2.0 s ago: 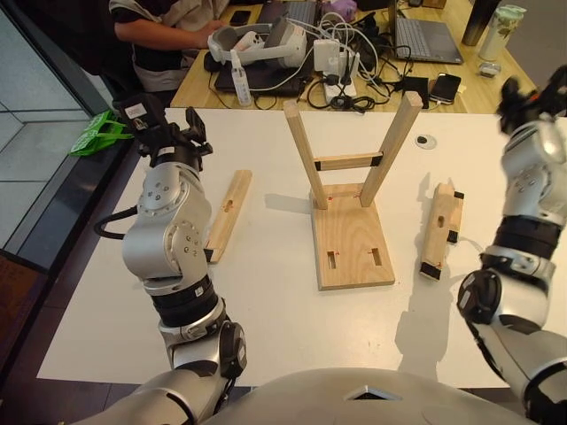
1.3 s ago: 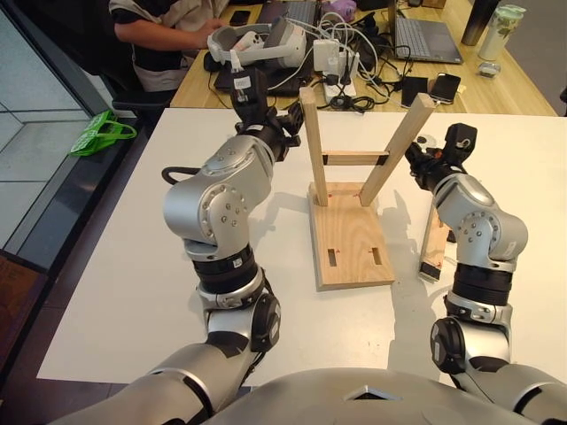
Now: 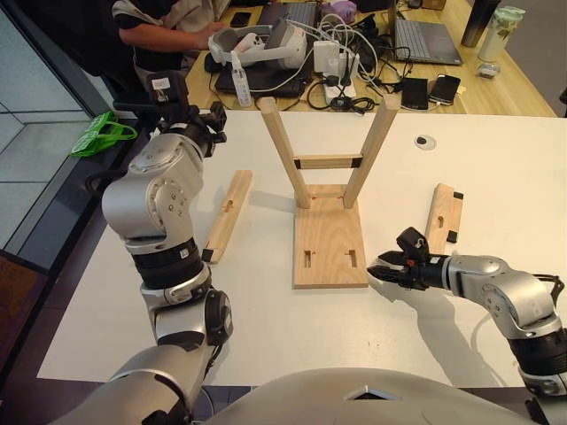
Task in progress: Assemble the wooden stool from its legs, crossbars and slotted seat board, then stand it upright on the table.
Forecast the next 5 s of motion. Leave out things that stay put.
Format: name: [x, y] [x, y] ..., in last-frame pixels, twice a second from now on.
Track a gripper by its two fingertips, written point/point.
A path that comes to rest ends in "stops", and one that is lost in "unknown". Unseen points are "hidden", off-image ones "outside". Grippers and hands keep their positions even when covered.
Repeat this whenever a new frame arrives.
slotted wooden seat board with two legs attached: [330, 200] [338, 197] [347, 194] [348, 195] [331, 205] [322, 212] [322, 212] [326, 208] [321, 217] [324, 205] [329, 187]
left gripper: [188, 105]/[218, 103] [211, 109]/[240, 107] [233, 114]/[262, 112] [237, 113]/[266, 113] [208, 103]/[237, 101] [170, 146]/[198, 145] [169, 146]/[198, 145] [239, 128]/[263, 128] [251, 150]/[271, 159] [261, 176]/[278, 189] [275, 199]/[288, 214]
right gripper: [367, 270]/[377, 257] [363, 223]/[378, 215] [360, 177]/[379, 173] [358, 179]/[377, 175] [357, 272]/[369, 260] [435, 169]/[455, 169] [426, 162]/[449, 162] [397, 160]/[416, 158] [387, 187]/[402, 180] [373, 208]/[387, 197] [357, 226]/[370, 210]

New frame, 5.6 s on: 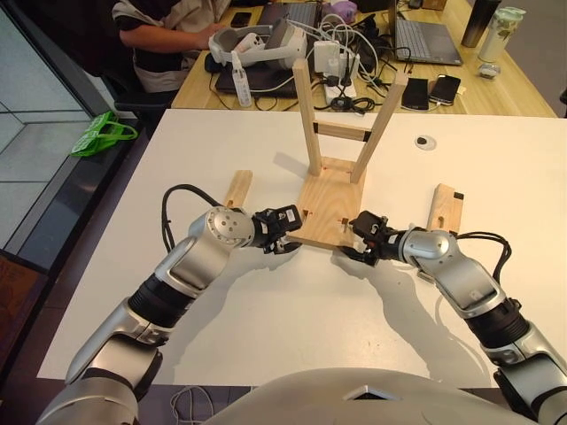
slotted wooden stool leg: [437, 232] [436, 232] [435, 232] [424, 231] [410, 229] stops
short wooden crossbar with black ends: [455, 218] [454, 218] [453, 218] [443, 218] [435, 218] [429, 215] [477, 141] [386, 63] [345, 66] [316, 91] [251, 129]
left gripper: [292, 228]/[301, 245] [243, 192]/[265, 202] [193, 156]/[229, 158] [182, 141]/[222, 140] [196, 141]/[237, 140] [206, 140]/[247, 139] [245, 96]/[277, 98] [338, 17]/[369, 18] [350, 21]/[375, 23] [327, 51]/[345, 54] [253, 97]/[266, 98]
right gripper: [338, 248]/[349, 226] [389, 235]/[408, 223] [441, 223]/[467, 220] [453, 216]/[481, 217] [430, 219]/[457, 218] [422, 220]/[440, 219] [469, 154]/[486, 154] [375, 83]/[398, 65] [342, 92]/[363, 69] [336, 115]/[356, 92] [349, 118]/[372, 98]

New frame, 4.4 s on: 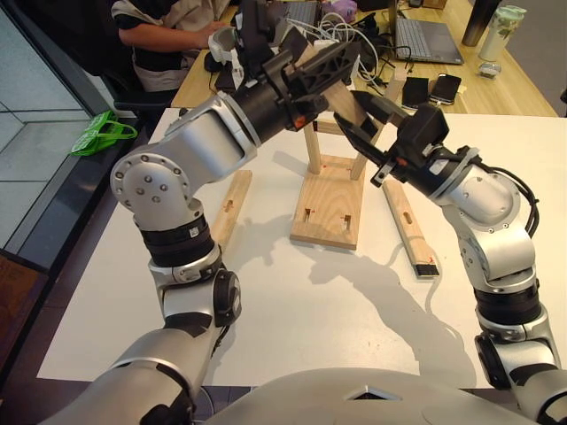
slotted wooden stool leg: [228, 215] [228, 215] [228, 215] [230, 216] [226, 218] [238, 174] [242, 166] [237, 209] [246, 213] [245, 213] [243, 209]
short wooden crossbar with black ends: [330, 83] [264, 121] [198, 159] [210, 182] [212, 192] [223, 144] [226, 142] [226, 186] [237, 189] [236, 190] [249, 172]
left gripper: [342, 42]/[361, 45] [268, 88]/[282, 89] [194, 134]/[204, 134] [207, 159]/[217, 159] [213, 172]/[222, 172] [227, 121]/[237, 122] [233, 113]/[244, 115] [227, 166]/[237, 167] [246, 167]/[256, 170] [245, 168]/[254, 170] [238, 183]/[250, 186]
right gripper: [334, 114]/[353, 90] [346, 118]/[369, 97] [359, 121]/[384, 104] [373, 135]/[395, 133] [379, 141]/[398, 146] [380, 142]/[399, 147] [379, 139]/[398, 143] [379, 132]/[398, 136] stops

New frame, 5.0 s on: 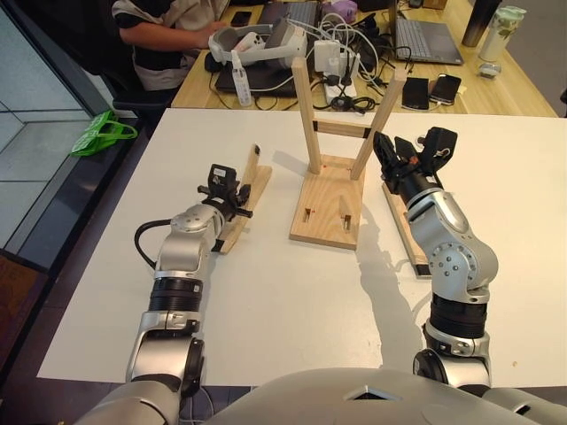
slotted wooden stool leg: [243, 209] [244, 209] [240, 208] [231, 206] stops
short wooden crossbar with black ends: [249, 172] [258, 178] [266, 183] [267, 183] [255, 141] [304, 110] [325, 107] [314, 115] [285, 101] [301, 89] [309, 97]
left gripper: [238, 183]/[250, 186] [254, 187]/[267, 190] [255, 188]/[265, 193] [254, 189]/[262, 194] [239, 150]/[246, 157] [278, 117]/[285, 127] [324, 106]/[331, 116] [332, 82]/[336, 92] [295, 61]/[302, 70] [308, 44]/[315, 54] [319, 52]/[326, 61]
right gripper: [377, 133]/[395, 136] [377, 133]/[395, 136] [377, 133]/[395, 136] [377, 134]/[395, 138] [382, 119]/[406, 119] [355, 36]/[389, 35] [318, 42]/[351, 21] [326, 88]/[352, 61] [352, 92]/[378, 54] [311, 125]/[339, 81] [301, 132]/[322, 92]

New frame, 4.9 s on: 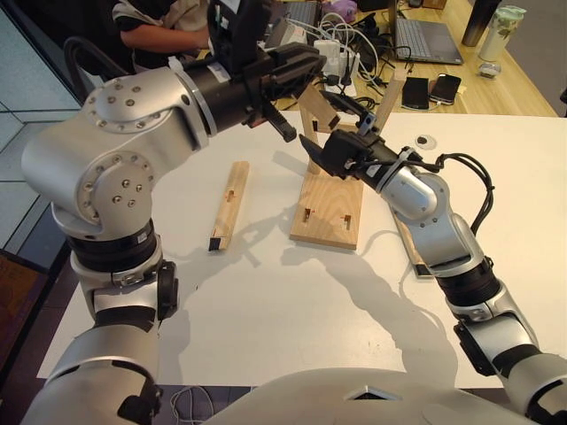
slotted wooden stool leg: [229, 205] [229, 205] [229, 205] [229, 205] [229, 205] [229, 205] [229, 206] [229, 206] [227, 206] [262, 213] [267, 215]
short wooden crossbar with black ends: [309, 97] [309, 100] [315, 87] [313, 75] [299, 68] [230, 43] [213, 88] [213, 152] [212, 177] [256, 184] [262, 187]
left gripper: [319, 50]/[326, 59] [318, 56]/[326, 66] [317, 45]/[324, 67] [311, 35]/[323, 68] [298, 39]/[323, 63] [229, 8]/[245, 16] [212, 59]/[223, 62] [211, 132]/[221, 135] [209, 161]/[219, 164] [253, 163]/[265, 172] [258, 164]/[271, 175]
right gripper: [299, 135]/[322, 91] [307, 121]/[321, 97] [308, 107]/[326, 86] [303, 97]/[324, 77] [291, 98]/[313, 78] [305, 87]/[329, 64] [319, 81]/[343, 60] [332, 76]/[356, 59] [339, 73]/[361, 59] stops

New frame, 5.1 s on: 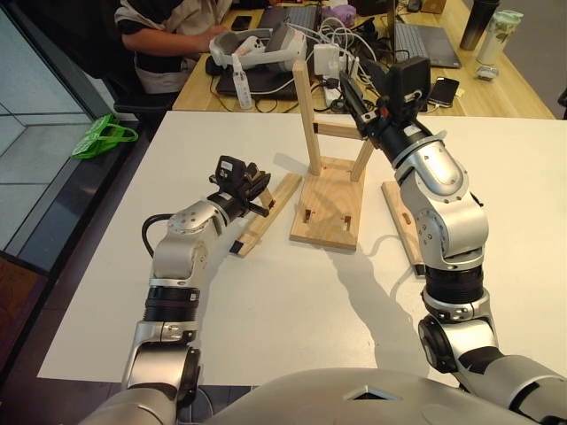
slotted wooden stool leg: [266, 215] [265, 215] [263, 214] [264, 214] [264, 213] [264, 213] [264, 213] [265, 211] [266, 210] [260, 214] [248, 222]
short wooden crossbar with black ends: [261, 188] [262, 190] [260, 188] [260, 187] [261, 187] [261, 187] [262, 186] [262, 183] [263, 181] [252, 187] [234, 200]
left gripper: [256, 165]/[270, 175] [259, 167]/[272, 178] [254, 166]/[270, 181] [249, 117]/[278, 135] [244, 94]/[280, 106] [242, 91]/[282, 93] [245, 83]/[288, 84] outside outside outside [190, 13]/[236, 22]
right gripper: [340, 73]/[361, 59] [341, 73]/[361, 59] [340, 73]/[361, 59] [338, 73]/[361, 59] [365, 87]/[392, 79] [393, 102]/[421, 101] [393, 105]/[420, 104] [391, 107]/[419, 106] stops

